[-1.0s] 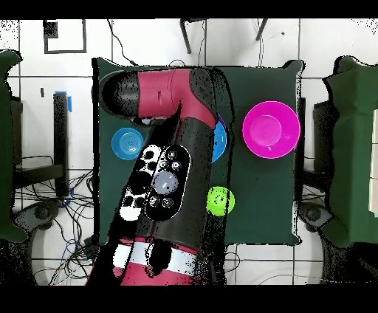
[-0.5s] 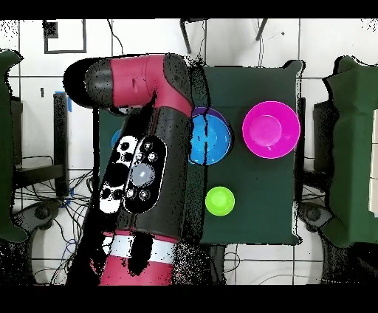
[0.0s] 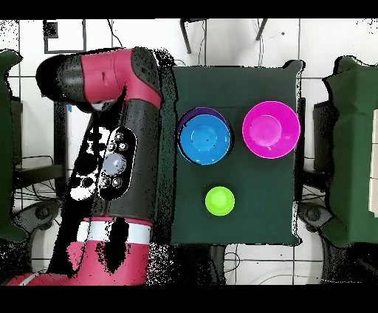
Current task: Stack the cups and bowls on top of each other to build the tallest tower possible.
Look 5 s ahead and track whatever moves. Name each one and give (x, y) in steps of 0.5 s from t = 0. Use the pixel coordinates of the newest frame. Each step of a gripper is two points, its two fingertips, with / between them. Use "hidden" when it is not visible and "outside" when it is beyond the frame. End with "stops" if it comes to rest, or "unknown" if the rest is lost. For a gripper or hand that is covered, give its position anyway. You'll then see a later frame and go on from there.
small blue cup: hidden (128, 144) (128, 144) (128, 144) (128, 144) (128, 144) (128, 144) (128, 144) (128, 144) (125, 146) (119, 145)
gripper: (138, 89)/(148, 97) (131, 96)/(139, 104) (137, 108)/(144, 116) (136, 113)/(142, 121) (122, 116)/(128, 124) (114, 118)/(120, 127) (119, 122)/(124, 131) (124, 126)/(129, 135) (122, 128)/(127, 137) (120, 133)/(120, 133) (117, 128)/(117, 128)

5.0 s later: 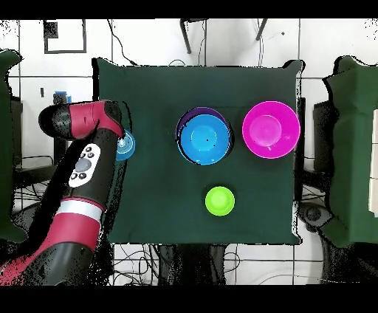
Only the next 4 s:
small blue cup: (119, 145) (122, 136) (131, 133) hidden hidden hidden hidden hidden hidden
gripper: (117, 128)/(117, 128) (120, 117)/(120, 117) (132, 115)/(132, 115) (150, 105)/(150, 105) (184, 96)/(184, 96) (201, 89)/(201, 89) (205, 90)/(205, 90) (203, 97)/(203, 97) (206, 105)/(206, 105)

